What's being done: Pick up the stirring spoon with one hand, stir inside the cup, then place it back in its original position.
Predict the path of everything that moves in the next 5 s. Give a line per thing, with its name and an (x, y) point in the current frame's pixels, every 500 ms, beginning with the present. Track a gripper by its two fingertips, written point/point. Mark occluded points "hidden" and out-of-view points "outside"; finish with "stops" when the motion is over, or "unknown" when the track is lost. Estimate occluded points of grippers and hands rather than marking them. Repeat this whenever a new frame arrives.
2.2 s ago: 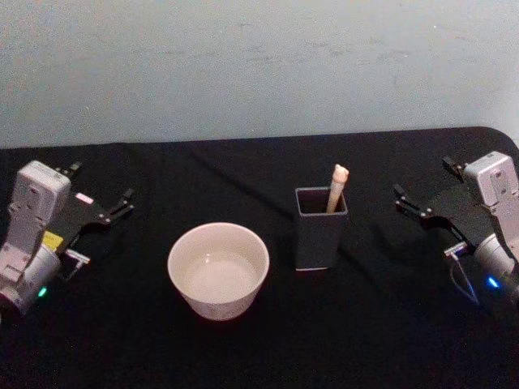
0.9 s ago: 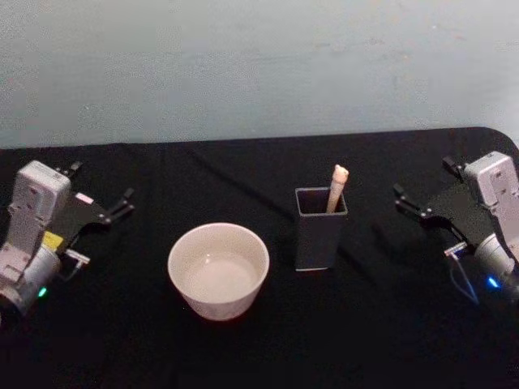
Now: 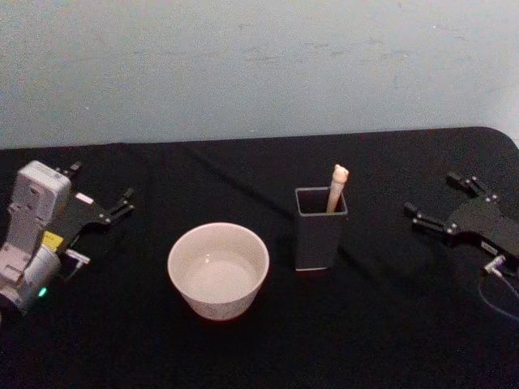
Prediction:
metal spoon with cream handle: (329, 213) (329, 213) (329, 213) (329, 213) (329, 213) (329, 213) (329, 213) (332, 212) (334, 211) (337, 194) (341, 165)
robot's right gripper: (411, 204)/(452, 176) (372, 229)/(406, 191) (342, 211)/(377, 178) (333, 188)/(369, 160) (328, 189)/(363, 162) (327, 189)/(363, 162) (330, 186)/(359, 165) (340, 180)/(351, 171) (342, 179)/(350, 172) (340, 177)/(348, 171) (348, 153)/(356, 147)

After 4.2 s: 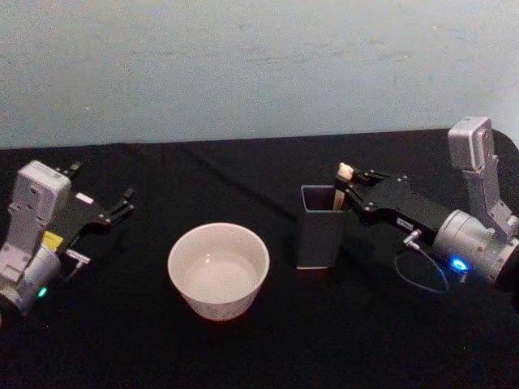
metal spoon with cream handle: (334, 211) (338, 182) (342, 153) (333, 126) (293, 153) (254, 214) (231, 249) (205, 259) (217, 225) (246, 235) (223, 260)
robot's right gripper: (342, 179)/(350, 173) (341, 173)/(348, 167) (356, 131)/(364, 125) (363, 77)/(371, 73) (306, 115)/(314, 109) (259, 183)/(266, 173) (232, 222)/(238, 210) (202, 230)/(208, 219) (210, 193)/(218, 184) (243, 203)/(250, 194) (229, 244)/(235, 233)

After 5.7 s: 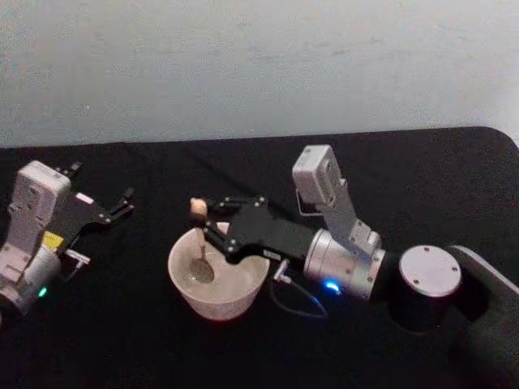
metal spoon with cream handle: (201, 242) (232, 223) (244, 249) (238, 252) (228, 237) (225, 229) (245, 250) (226, 252) (215, 249) (237, 232) (253, 229)
robot's right gripper: (197, 216)/(204, 206) (229, 193)/(236, 184) (256, 222)/(262, 212) (231, 254)/(237, 243) (200, 228)/(207, 218) (227, 192)/(235, 184) (246, 219)/(253, 210) (222, 238)/(229, 228) (212, 217)/(219, 209) (241, 197)/(249, 190) (258, 203)/(265, 195)

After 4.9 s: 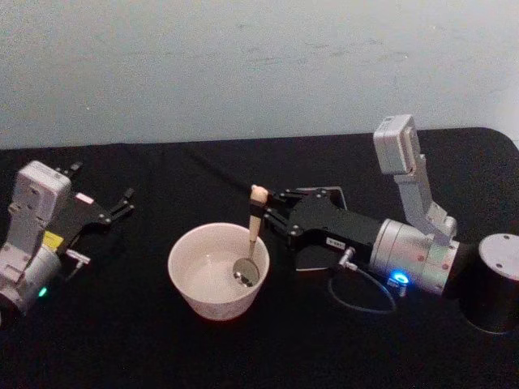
metal spoon with cream handle: (252, 237) (256, 198) (282, 156) (324, 142) (348, 150) (342, 169) (331, 191) (324, 207) (324, 211) stops
robot's right gripper: (256, 204)/(264, 195) (262, 175)/(270, 169) (297, 107)/(305, 103) (351, 102)/(358, 99) (374, 111)/(382, 109) (356, 133)/(364, 129) (340, 160)/(347, 156) (334, 174)/(342, 169) (336, 178)/(343, 173) stops

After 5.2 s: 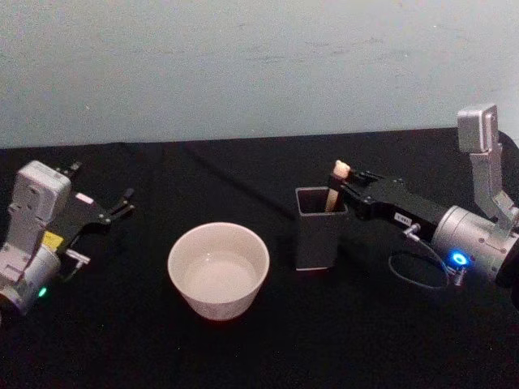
robot's right gripper: (335, 178)/(346, 172) (326, 182)/(352, 168) (322, 181)/(357, 162) (366, 109)/(413, 97) (380, 169)/(427, 157) (376, 182)/(423, 169) stops

